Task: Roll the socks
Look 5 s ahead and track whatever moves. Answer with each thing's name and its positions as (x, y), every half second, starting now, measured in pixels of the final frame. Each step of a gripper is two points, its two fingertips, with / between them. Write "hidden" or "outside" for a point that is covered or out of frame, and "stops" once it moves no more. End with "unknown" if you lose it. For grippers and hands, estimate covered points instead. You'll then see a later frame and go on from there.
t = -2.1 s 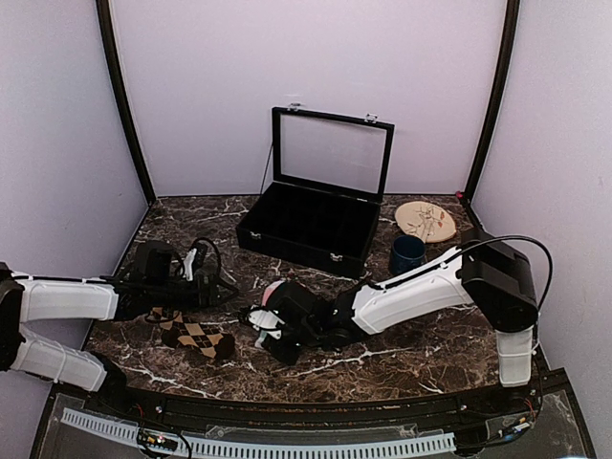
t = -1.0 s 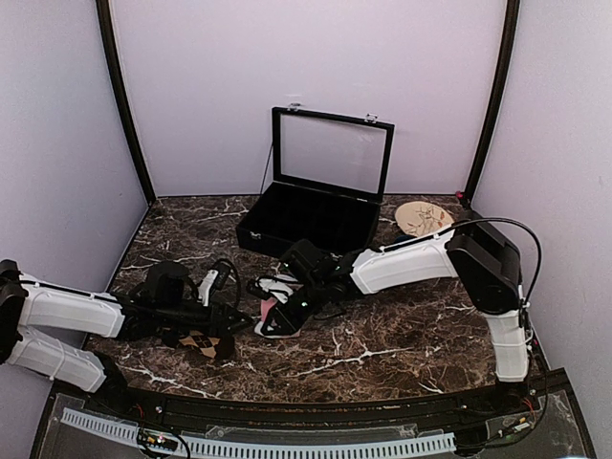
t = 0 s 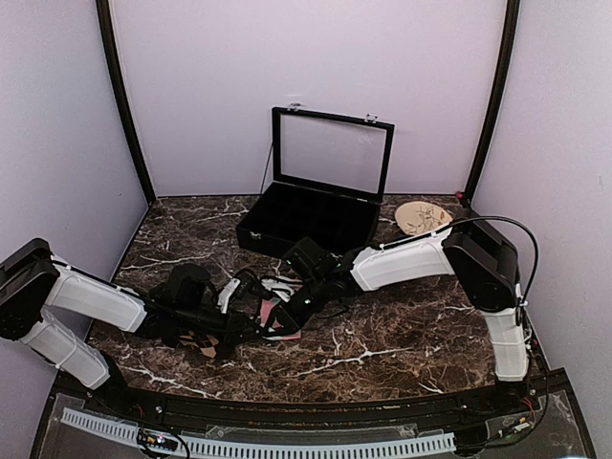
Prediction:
robot's right gripper: (264, 335)/(267, 333) (265, 336)/(267, 334) (266, 337)/(269, 334) (267, 339)/(273, 334) (278, 332)/(285, 324) (281, 348)/(287, 335) (283, 337)/(288, 325) (277, 348)/(281, 333) (276, 346)/(280, 334) (276, 339)/(277, 336) (277, 331)/(277, 331)

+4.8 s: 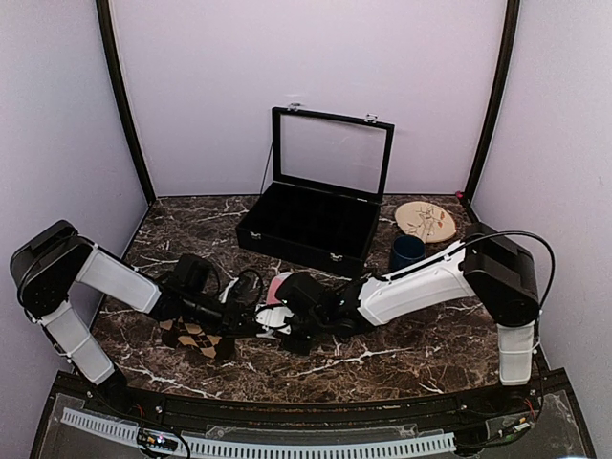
pink patterned sock: (284, 309) (283, 303) (281, 307) (281, 313) (280, 316) (281, 318) (283, 320) (284, 321) (285, 322) stops
robot's left gripper: (259, 332)/(264, 329) (253, 318)/(261, 315) (250, 309)/(259, 314) (259, 323)/(267, 334) (263, 334)/(272, 350) (267, 328)/(276, 347) (270, 337)/(277, 354) (275, 344)/(278, 354) (280, 351)/(281, 354) (283, 352)/(284, 355) (288, 360)/(289, 362)
robot's right gripper: (276, 334)/(276, 334) (274, 325)/(274, 325) (272, 332)/(272, 332) (271, 337)/(271, 337) (274, 341)/(274, 341) (278, 345)/(278, 345) (281, 348)/(281, 348) (282, 350)/(282, 350) (285, 351)/(285, 351) (286, 350)/(288, 350) (291, 346)/(295, 345)

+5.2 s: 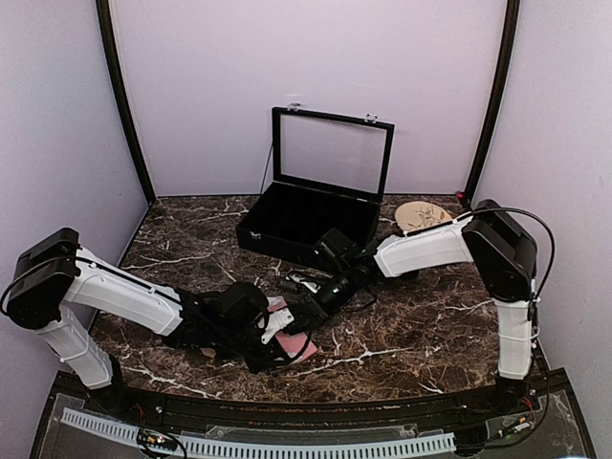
pink patterned sock: (286, 329) (278, 334) (275, 339) (273, 342) (272, 342) (271, 343) (271, 343) (270, 342) stops
robot's left gripper: (287, 361)/(288, 363) (280, 359)/(281, 360) (276, 366)/(277, 367) (272, 367)/(273, 367) (271, 368)/(272, 368) (271, 368)/(271, 368) (271, 369)/(271, 368) (269, 365)/(272, 364) (262, 337)/(271, 337) (236, 305)/(246, 306) (231, 317)/(244, 325)
robot's right gripper: (290, 332)/(295, 330) (301, 325)/(307, 322) (311, 332)/(317, 324) (301, 356)/(306, 341) (287, 371)/(290, 353) (291, 377)/(292, 362) (290, 368)/(290, 364) (290, 366)/(290, 366) (287, 368)/(287, 368) stops

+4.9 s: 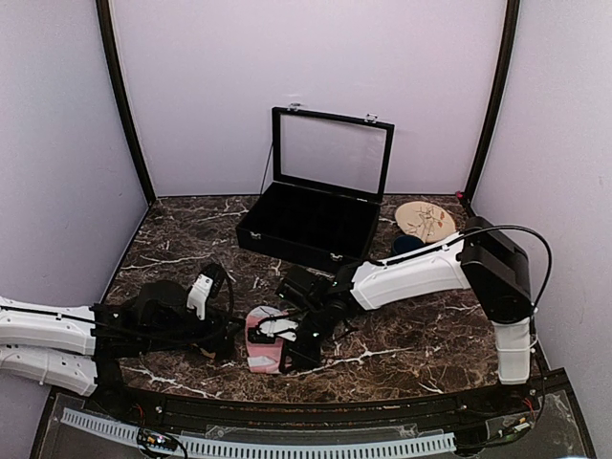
robot's left gripper: (232, 315)/(244, 321) (240, 330)/(253, 344) (261, 342)/(273, 364) (257, 345)/(269, 368) (264, 355)/(273, 379) (261, 353)/(270, 376) (264, 358)/(271, 377) (269, 364)/(272, 371) stops
robot's right gripper: (283, 370)/(283, 370) (284, 366)/(284, 366) (284, 366)/(284, 366) (285, 367)/(285, 367) (285, 367)/(285, 367) (285, 368)/(285, 367) (286, 369)/(286, 369) (287, 370)/(287, 370) (288, 369)/(289, 368) (288, 366)/(291, 361) (292, 354)/(296, 347)

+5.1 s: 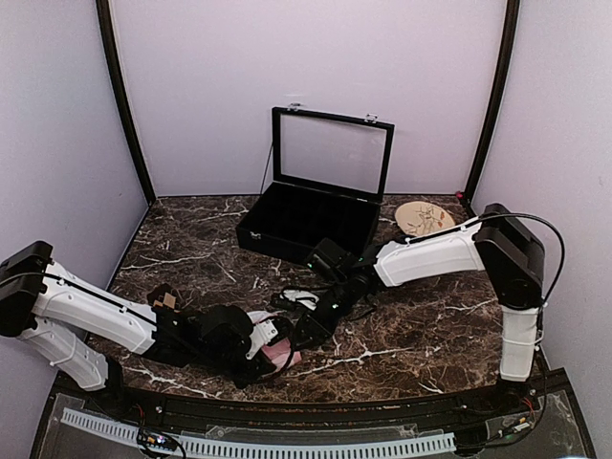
pink patterned sock: (271, 340) (266, 341) (265, 345) (266, 351) (265, 353) (264, 355) (263, 355) (263, 355) (262, 353) (264, 346) (278, 336)
robot's left gripper: (271, 365)/(272, 367) (266, 362)/(267, 364) (267, 365)/(269, 366) (267, 372)/(268, 372) (268, 374)/(268, 374) (267, 375)/(268, 376) (267, 376)/(268, 376) (266, 375)/(268, 375) (258, 342)/(265, 345) (248, 326)/(257, 330) (244, 320)/(254, 325)
robot's right gripper: (293, 349)/(298, 341) (300, 335)/(306, 326) (302, 347)/(308, 334) (292, 359)/(296, 343) (289, 372)/(291, 353) (286, 378)/(286, 359) (285, 379)/(285, 364) (284, 378)/(284, 373) (282, 375)/(282, 372) (283, 365)/(283, 363) (291, 361)/(292, 359)

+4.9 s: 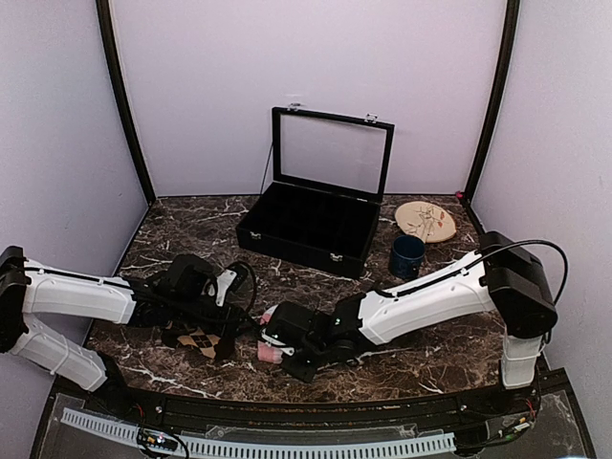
pink patterned sock: (277, 335) (280, 337) (281, 339) (281, 342) (282, 344) (286, 345) (288, 345) (282, 340) (277, 341) (276, 346) (274, 350)
robot's left gripper: (245, 320)/(255, 325) (246, 326)/(255, 334) (253, 331)/(262, 344) (274, 351)/(279, 368) (277, 349)/(281, 368) (281, 357)/(284, 369) (283, 360)/(284, 364) (276, 353)/(278, 356) (273, 353)/(274, 355) (273, 359)/(274, 360) (270, 364)/(271, 365)
robot's right gripper: (290, 361)/(291, 359) (295, 359)/(296, 358) (294, 363)/(296, 361) (297, 365)/(298, 364) (297, 368)/(298, 366) (299, 367)/(300, 366) (299, 367)/(303, 361) (306, 358)/(313, 350) (317, 348)/(324, 338) (305, 361)/(309, 346) (290, 370)/(293, 353)

